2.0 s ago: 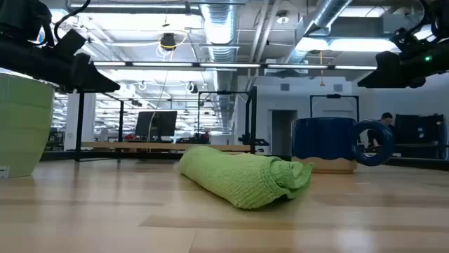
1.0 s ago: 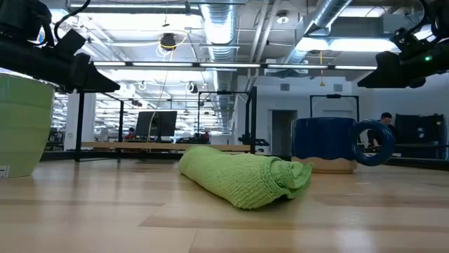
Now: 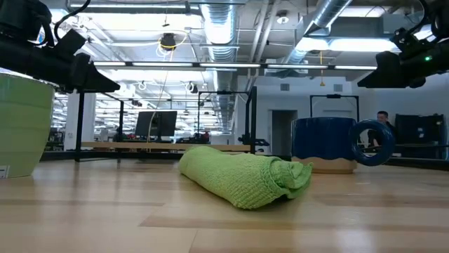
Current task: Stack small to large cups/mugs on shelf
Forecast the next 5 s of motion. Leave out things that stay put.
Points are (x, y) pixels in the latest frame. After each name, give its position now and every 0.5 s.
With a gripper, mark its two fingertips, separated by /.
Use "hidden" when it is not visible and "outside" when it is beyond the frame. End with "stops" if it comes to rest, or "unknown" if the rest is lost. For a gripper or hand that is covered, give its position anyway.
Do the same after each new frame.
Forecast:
robot's right gripper: (358, 85)/(366, 86) (358, 85)/(366, 86) (358, 85)/(366, 86) (358, 85)/(366, 86) (358, 85)/(366, 86) (358, 85)/(366, 84) (350, 51)/(355, 59) (330, 36)/(333, 44) (306, 18)/(307, 27) (309, 8)/(302, 22) (313, 27)/(302, 41)

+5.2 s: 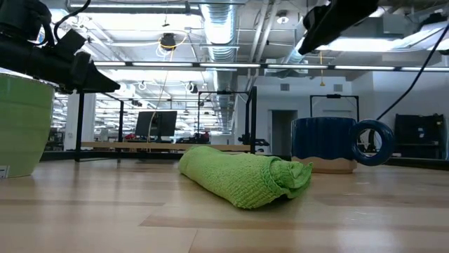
robot's right gripper: (313, 42)/(301, 53) (307, 37)/(294, 50) (311, 65)/(299, 71) (316, 91)/(313, 94) (316, 96)/(318, 100) (326, 101)/(334, 105) (335, 131)/(345, 132) (331, 147)/(339, 146) (314, 143)/(324, 143) (312, 142)/(321, 143) (314, 142)/(319, 143)

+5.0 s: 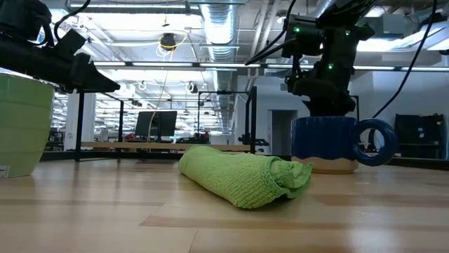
blue mug with tan base: (337, 143) (317, 122) (297, 100) (276, 78) (238, 53) (208, 40) (214, 71) (220, 101) (218, 106) (216, 105) (216, 112)
robot's right gripper: (314, 142)/(319, 143) (315, 142)/(316, 142) (308, 137)/(309, 137) (273, 89)/(274, 91) (233, 27)/(234, 29) (209, 50)/(210, 51) (206, 92)/(207, 93) (230, 104)/(232, 105) (229, 105)/(231, 105) (229, 104)/(230, 105) (229, 111)/(230, 112)

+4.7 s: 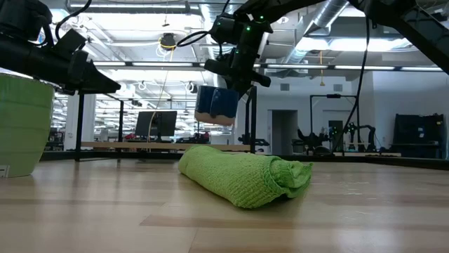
blue mug with tan base: (216, 105) (216, 116) (216, 124) stops
robot's right gripper: (228, 104)/(230, 105) (227, 118)/(228, 118) (229, 118)/(231, 118) (230, 119)/(232, 119) (228, 118)/(231, 118) (228, 118)/(231, 118) (227, 118)/(231, 118) (227, 118)/(231, 118) (225, 117)/(231, 117) (223, 117)/(231, 117) (218, 105)/(225, 105)

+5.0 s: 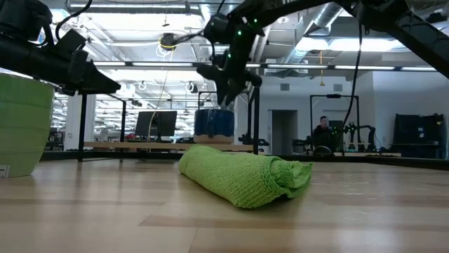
robot's left gripper: (116, 93)/(120, 90) (116, 93)/(120, 90) (116, 93)/(120, 90) (117, 93)/(120, 89) (118, 93)/(120, 89) (118, 93)/(121, 88) (119, 90)/(121, 86) (119, 89)/(122, 85) (119, 89)/(122, 85) (121, 87)/(122, 82) (118, 45)/(110, 30)
robot's right gripper: (218, 105)/(225, 105) (219, 73)/(226, 74) (251, 7)/(256, 11) outside (305, 8)/(306, 10) (330, 53)/(329, 57) (337, 71)/(336, 75) (348, 86)/(346, 87) (354, 70)/(354, 72) (350, 93)/(351, 95) (350, 94)/(351, 95)

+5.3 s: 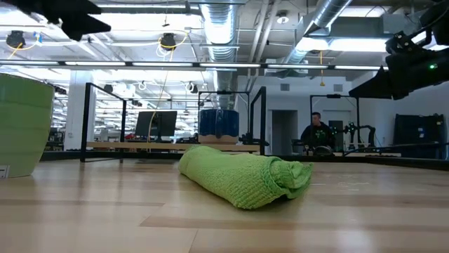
robot's left gripper: (112, 30)/(104, 15) (99, 58)/(82, 44) (75, 76)/(51, 64) (55, 96)/(28, 89) (40, 110)/(10, 107) (32, 110)/(2, 107) (32, 110)/(8, 107) (34, 110)/(20, 109) (35, 109)/(29, 109) (34, 109)/(33, 109) (39, 109)/(39, 109)

